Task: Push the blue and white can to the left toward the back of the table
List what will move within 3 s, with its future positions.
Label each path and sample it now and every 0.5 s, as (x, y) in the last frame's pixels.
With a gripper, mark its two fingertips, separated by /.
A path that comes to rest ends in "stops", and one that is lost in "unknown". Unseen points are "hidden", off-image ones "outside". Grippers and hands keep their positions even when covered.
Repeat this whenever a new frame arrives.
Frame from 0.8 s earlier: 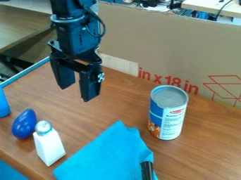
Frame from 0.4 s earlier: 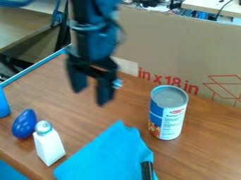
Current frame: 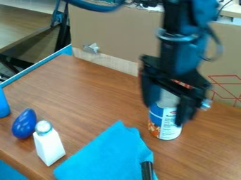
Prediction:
blue and white can: (168, 112) (168, 112) (166, 112) (145, 100) (108, 87) (77, 78) (77, 78)
black robot gripper: (151, 105)/(182, 125) (205, 121)/(231, 140) (196, 120)/(223, 138) (163, 107)/(188, 122) (122, 92)/(143, 104) (88, 80)/(108, 90) (87, 75)/(108, 85)

